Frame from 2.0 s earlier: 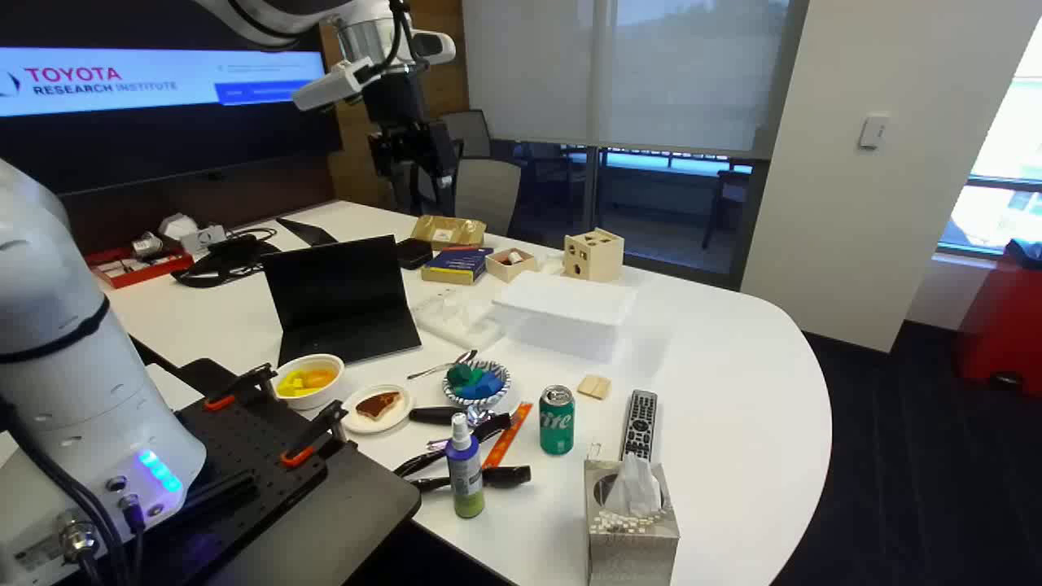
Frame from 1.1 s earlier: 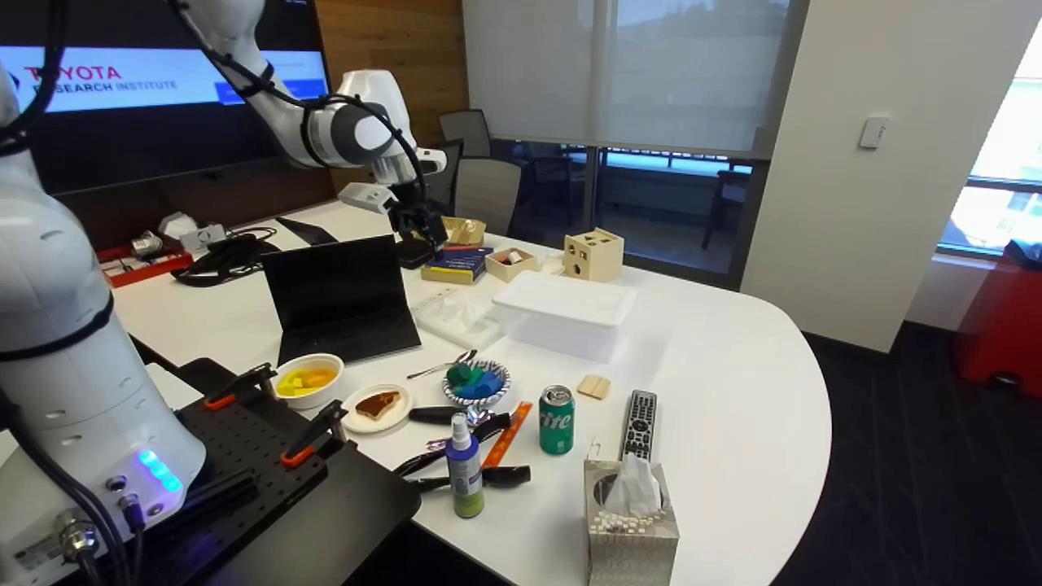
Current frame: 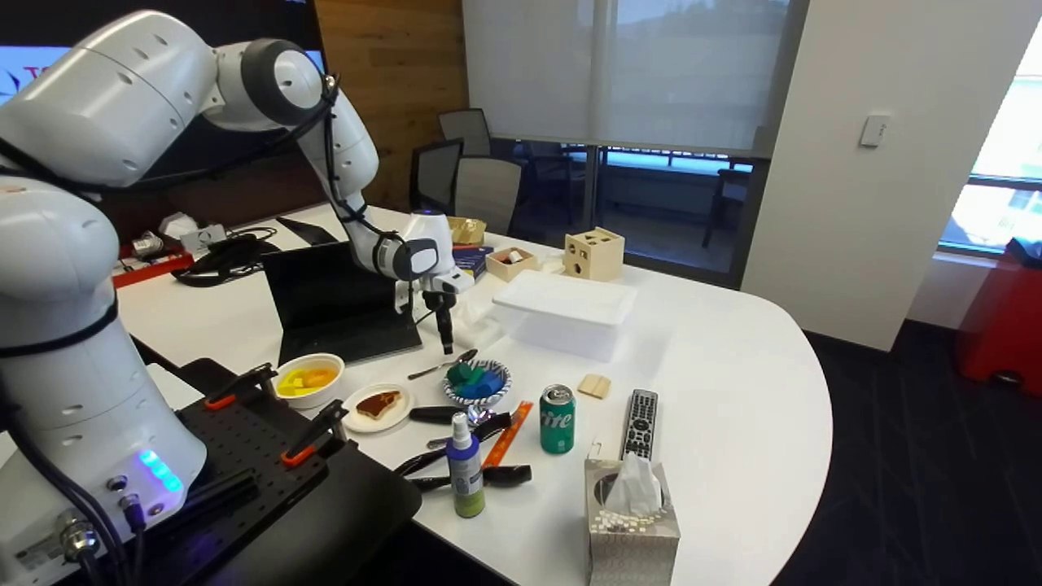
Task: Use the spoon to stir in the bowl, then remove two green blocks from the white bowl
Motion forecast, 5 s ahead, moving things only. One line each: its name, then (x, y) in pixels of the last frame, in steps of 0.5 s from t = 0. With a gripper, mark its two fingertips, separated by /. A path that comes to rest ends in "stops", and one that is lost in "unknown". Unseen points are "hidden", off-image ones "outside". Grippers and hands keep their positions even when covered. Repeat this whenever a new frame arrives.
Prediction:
metal spoon: (446, 365) (446, 365) (446, 365) (447, 363) (449, 360) (456, 347) (460, 332) (455, 331) (445, 340) (445, 347) (448, 353)
gripper: (450, 352)/(446, 334) (445, 351)/(444, 332) (445, 373)/(446, 354) (447, 369)/(447, 357) (448, 361)/(448, 360) (457, 353)/(457, 351) (468, 320)/(468, 318) (463, 329)/(464, 327) (434, 343)/(435, 340) (433, 351)/(434, 349) (446, 353)/(447, 350)

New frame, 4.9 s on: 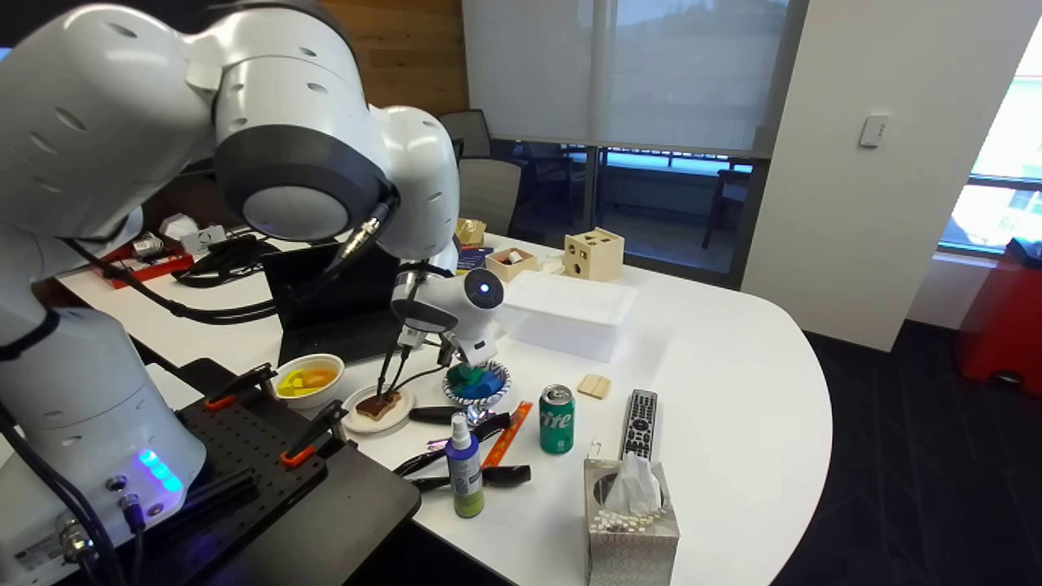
metal spoon: (448, 352) (448, 363) (448, 371) (447, 375) (446, 356) (449, 343) (449, 357) (447, 370) (444, 375) (451, 361) (456, 352)
gripper: (446, 352)/(446, 350) (447, 356)/(448, 354) (452, 361)/(453, 359) (450, 370)/(451, 368) (444, 360)/(445, 357) (446, 345)/(447, 342) (452, 355)/(453, 352) (448, 373)/(449, 370) (444, 382)/(446, 380) (447, 365)/(448, 363) (452, 355)/(453, 353)

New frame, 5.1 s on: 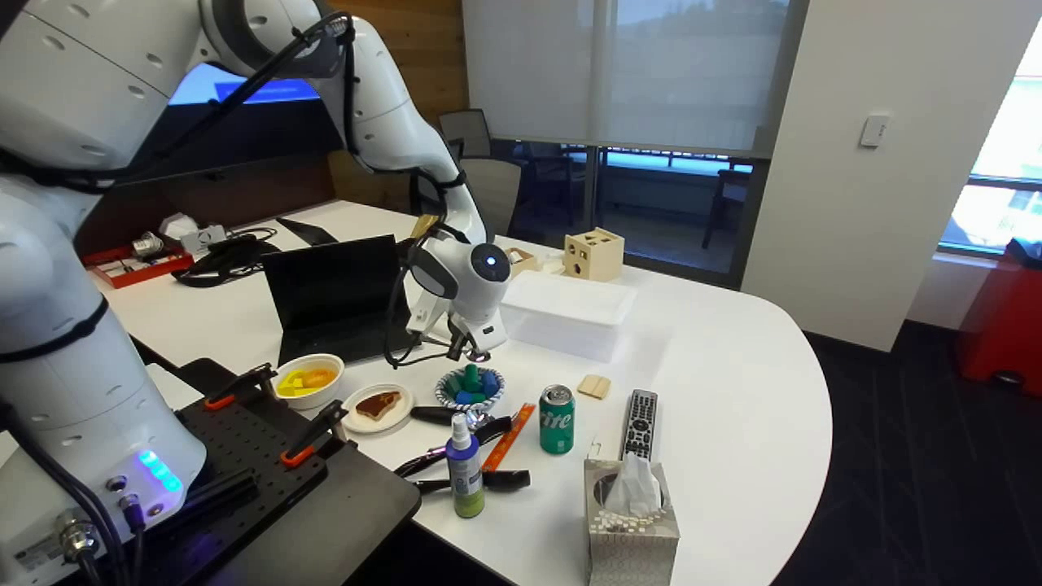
metal spoon: (458, 350) (453, 364) (449, 377) (448, 375) (451, 363) (458, 351) (466, 339) (476, 349) (486, 358) stops
gripper: (455, 352)/(456, 350) (454, 357)/(455, 354) (451, 373)/(452, 370) (449, 378)/(450, 376) (446, 372)/(447, 370) (454, 358)/(455, 356) (464, 342)/(464, 340) (478, 350)/(478, 348) (486, 362)/(486, 360) (485, 367)/(484, 354) (466, 345)/(470, 326)

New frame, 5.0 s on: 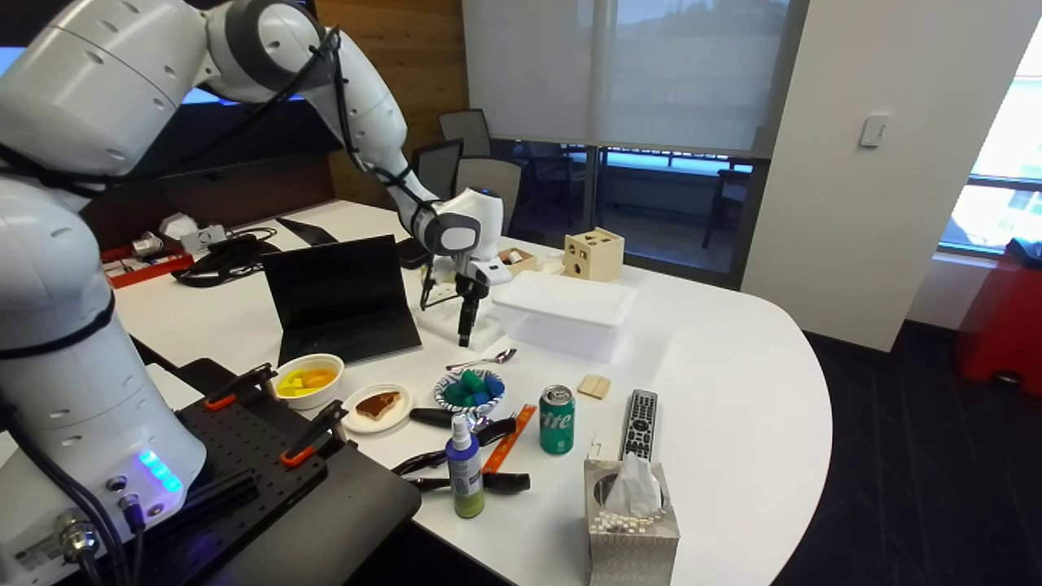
green block: (472, 381) (472, 381) (472, 381) (472, 381) (469, 383) (470, 376) (464, 370) (415, 371) (399, 381) (391, 394) (385, 405)
gripper: (466, 345)/(470, 326) (437, 353)/(458, 339) (450, 373)/(476, 355) (456, 388)/(482, 369) (458, 392)/(478, 377) (466, 390)/(475, 383) (463, 371)/(471, 363) (411, 369)/(420, 363) (381, 392)/(392, 388) (379, 394)/(392, 390) (399, 385)/(426, 375)

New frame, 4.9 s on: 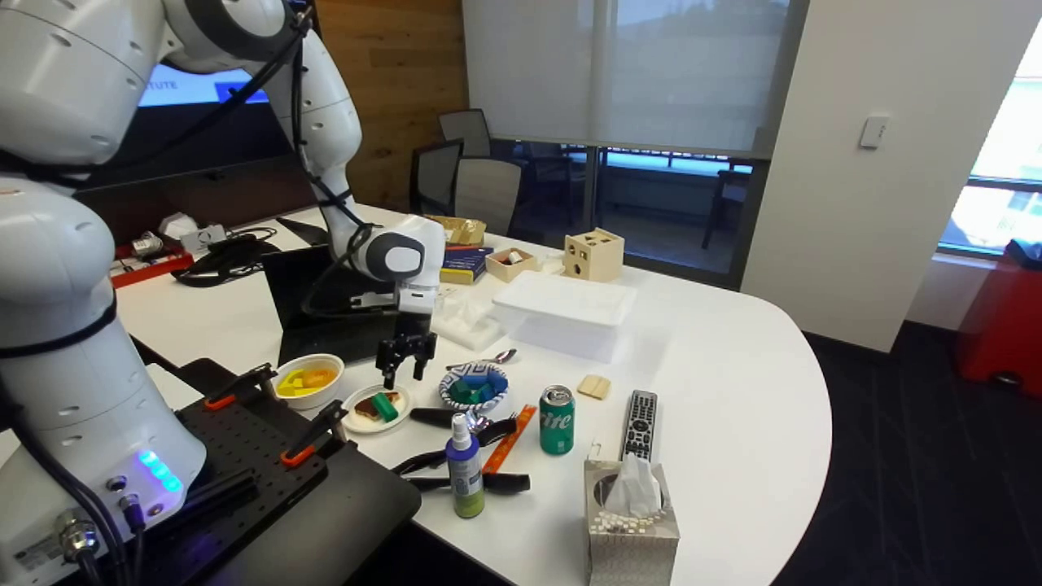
gripper: (392, 388)/(417, 378) (438, 375)/(463, 363) (439, 393)/(464, 379) (448, 390)/(468, 378) (458, 386)/(467, 381) (464, 379)/(467, 378) (457, 385)/(473, 376) (456, 391)/(480, 377) (458, 399)/(479, 386) (465, 400)/(475, 394) (470, 398)/(477, 392)

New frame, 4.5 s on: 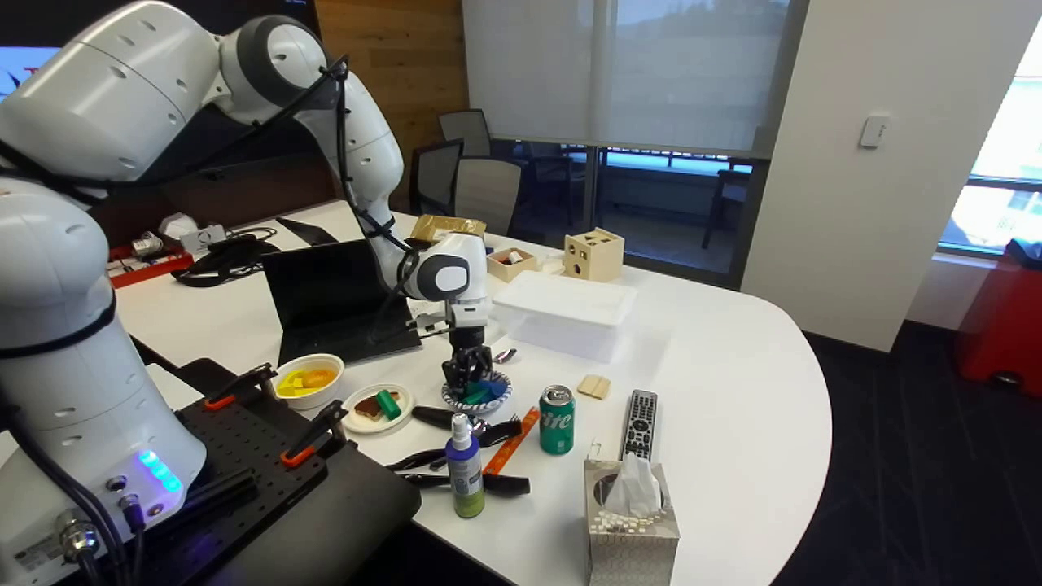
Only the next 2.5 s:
green block: (464, 391) (462, 382) (459, 374) (429, 374) (394, 376) (366, 378)
gripper: (465, 400)/(475, 394) (470, 398)/(478, 392) (459, 386)/(467, 380) (432, 368)/(439, 361) (376, 375)/(386, 369) (357, 389)/(368, 385)

